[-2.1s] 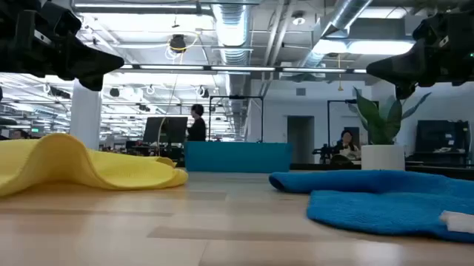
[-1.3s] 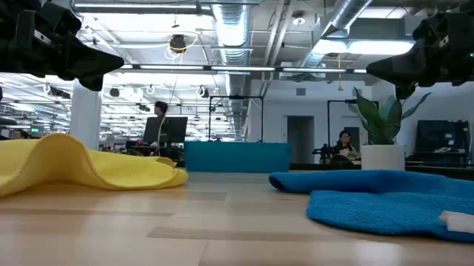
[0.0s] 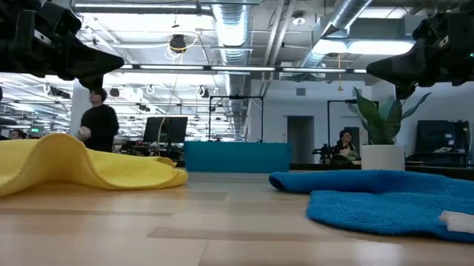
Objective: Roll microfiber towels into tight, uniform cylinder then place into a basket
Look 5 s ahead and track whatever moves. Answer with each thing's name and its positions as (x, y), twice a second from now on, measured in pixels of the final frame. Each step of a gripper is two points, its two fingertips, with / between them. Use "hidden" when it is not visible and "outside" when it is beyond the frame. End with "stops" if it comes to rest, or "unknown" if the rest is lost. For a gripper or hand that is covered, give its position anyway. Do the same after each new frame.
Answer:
right gripper: (367, 69)/(371, 73) (367, 69)/(371, 73) (367, 69)/(371, 73) (367, 68)/(371, 72) (367, 66)/(372, 71) (369, 60)/(373, 66) (380, 26)/(384, 32) (378, 1)/(382, 9) outside outside (364, 68)/(370, 67)

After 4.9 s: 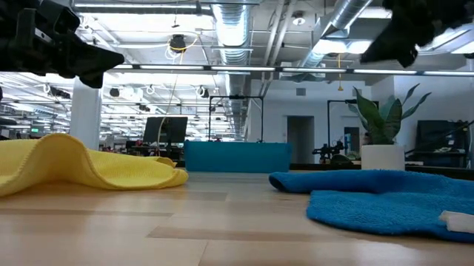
blue microfiber towel: (396, 201) (396, 201) (396, 201) (394, 199) (392, 196) (390, 194) (384, 189) (384, 189) (382, 187) (378, 183) (374, 179)
left gripper: (124, 58)/(120, 63) (124, 61)/(120, 66) (124, 61)/(120, 66) (124, 51)/(120, 56) (124, 41)/(120, 46) (124, 30)/(120, 35) (150, 59)/(145, 64) (191, 74)/(187, 68) (234, 103)/(230, 98) (262, 99)/(254, 94) (273, 96)/(264, 92)
right gripper: (361, 61)/(367, 59) (386, 117)/(392, 117) (425, 177)/(421, 171) (414, 166)/(410, 161) (403, 155)/(400, 151) (393, 144)/(390, 140) (378, 126)/(376, 122) (379, 125)/(377, 121) (375, 118)/(372, 115) (358, 101)/(354, 97) (344, 90)/(341, 86)

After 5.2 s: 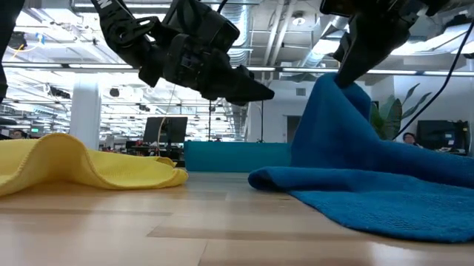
blue microfiber towel: (373, 178) (372, 173) (371, 167) (365, 163) (359, 162) (358, 163) (345, 162) (299, 145) (265, 116) (274, 97) (282, 83)
left gripper: (273, 95)/(264, 92) (282, 112)/(274, 104) (291, 130)/(284, 115) (270, 151)/(274, 128) (245, 158)/(262, 134) (247, 164)/(267, 136) (230, 151)/(253, 120) (190, 96)/(216, 71) (183, 40)/(200, 26) (191, 17)/(198, 9) outside
right gripper: (340, 87)/(337, 83) (337, 76)/(334, 71) (334, 64)/(331, 60) (341, 55)/(338, 50) (359, 47)/(355, 43) (367, 49)/(363, 44) (370, 51)/(366, 47) (364, 35)/(360, 31) (355, 10)/(352, 7) outside outside

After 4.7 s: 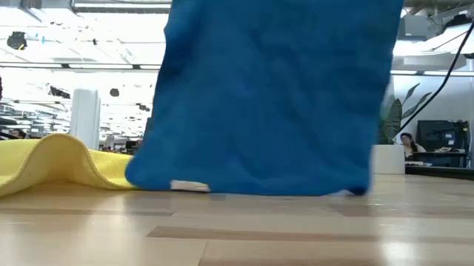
blue microfiber towel: (270, 92) (290, 77) (315, 63) (337, 63) (296, 74) (311, 117) (298, 111) (290, 88) (287, 67) (287, 73) (294, 89)
left gripper: outside outside outside outside outside (180, 19)/(178, 16) (187, 23)/(187, 19) (191, 26)/(193, 21) outside outside (215, 20)/(216, 16)

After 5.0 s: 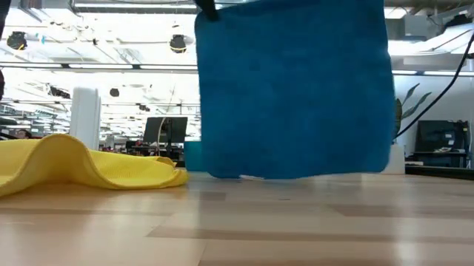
blue microfiber towel: (294, 89) (293, 86) (290, 97) (309, 120) (306, 140) (302, 160) (300, 144) (312, 143) (311, 157) (301, 165) (302, 154)
left gripper: (215, 20)/(216, 16) (227, 30)/(228, 25) (201, 33)/(204, 27) (179, 37)/(188, 32) (186, 75)/(191, 71) (192, 114)/(195, 109) (160, 83)/(167, 80) (161, 73)/(168, 69) (180, 104)/(184, 99) (183, 126)/(187, 121) (173, 106)/(178, 102)
right gripper: outside (355, 10)/(353, 7) (378, 31)/(375, 27) (423, 54)/(418, 50) (412, 97)/(407, 92) (401, 140)/(396, 135) (417, 85)/(410, 81) (452, 71)/(443, 68) (417, 112)/(411, 108) (396, 146)/(392, 142) (407, 115)/(401, 110)

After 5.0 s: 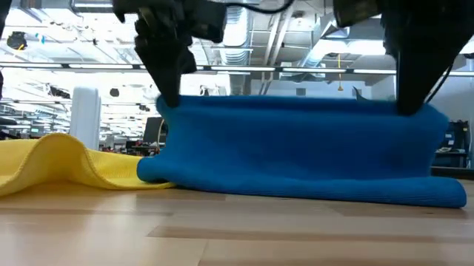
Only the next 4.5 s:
blue microfiber towel: (302, 154) (311, 136) (312, 155) (314, 169) (318, 175) (323, 180) (326, 184) stops
left gripper: (173, 106)/(178, 102) (151, 56)/(159, 53) (168, 94)/(174, 91) (175, 120)/(180, 116) (167, 127)/(174, 123) (160, 133)/(168, 130) (161, 141)/(171, 138) (178, 150)/(188, 149) (155, 146)/(169, 145) (133, 141)/(150, 142)
right gripper: (407, 115)/(401, 110) (439, 76)/(431, 72) (420, 118)/(414, 113) (409, 145)/(404, 141) (409, 151)/(404, 147) (409, 157)/(405, 153) (417, 158)/(411, 154) (437, 149)/(427, 147) (394, 154)/(386, 152) (351, 159)/(345, 157)

